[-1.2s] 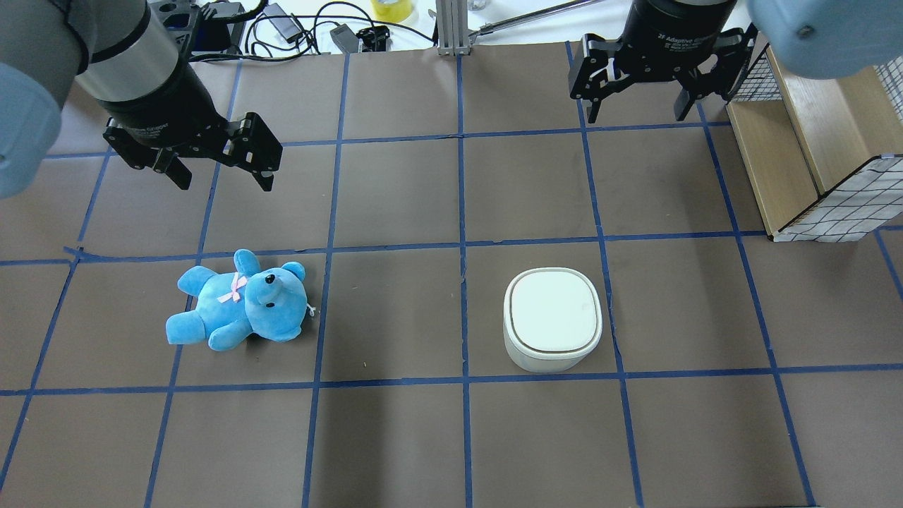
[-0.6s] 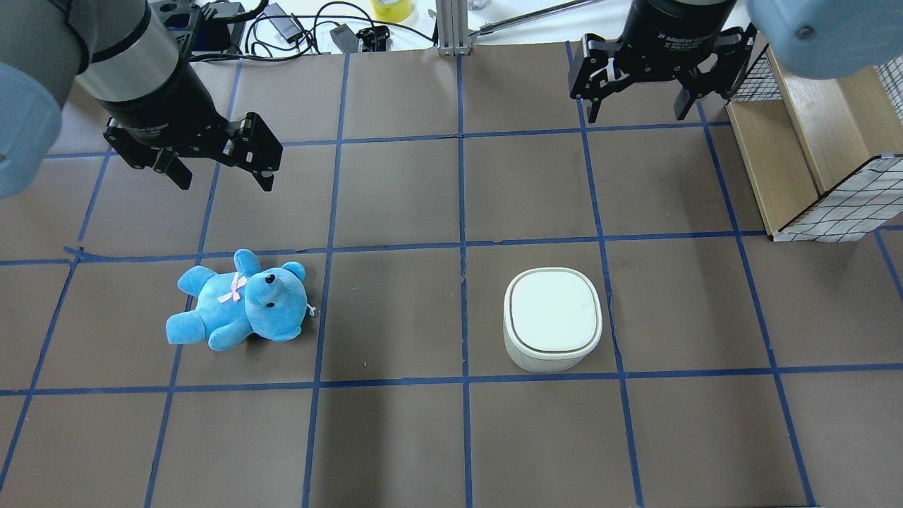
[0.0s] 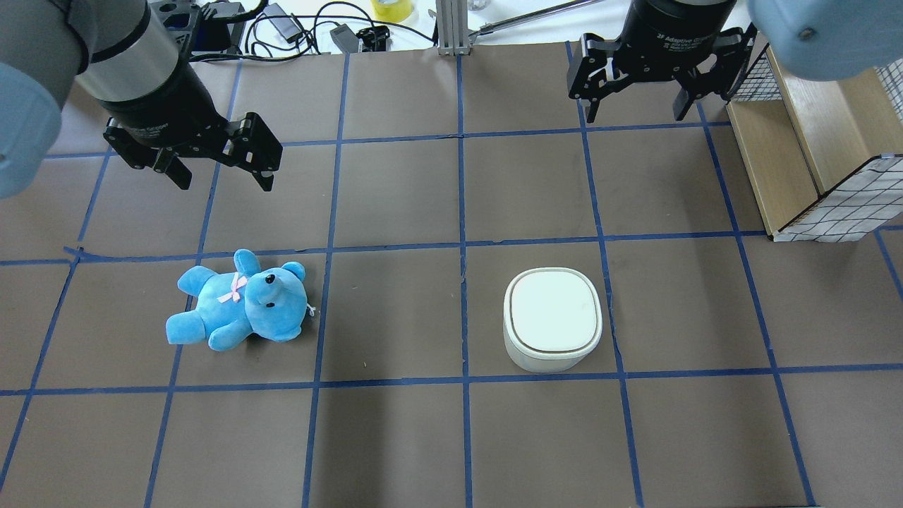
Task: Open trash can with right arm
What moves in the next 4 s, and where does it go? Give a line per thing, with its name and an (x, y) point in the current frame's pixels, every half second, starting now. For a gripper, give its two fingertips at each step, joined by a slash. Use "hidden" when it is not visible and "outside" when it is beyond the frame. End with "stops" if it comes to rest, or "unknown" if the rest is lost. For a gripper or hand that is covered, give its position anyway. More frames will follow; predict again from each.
right gripper: (590, 120)/(679, 119) (586, 125)/(671, 124) (565, 158)/(626, 159) (571, 257)/(582, 258) (569, 302)/(577, 302) (567, 299)/(582, 299) (560, 253)/(604, 255) (554, 207)/(625, 210) (549, 174)/(641, 178)

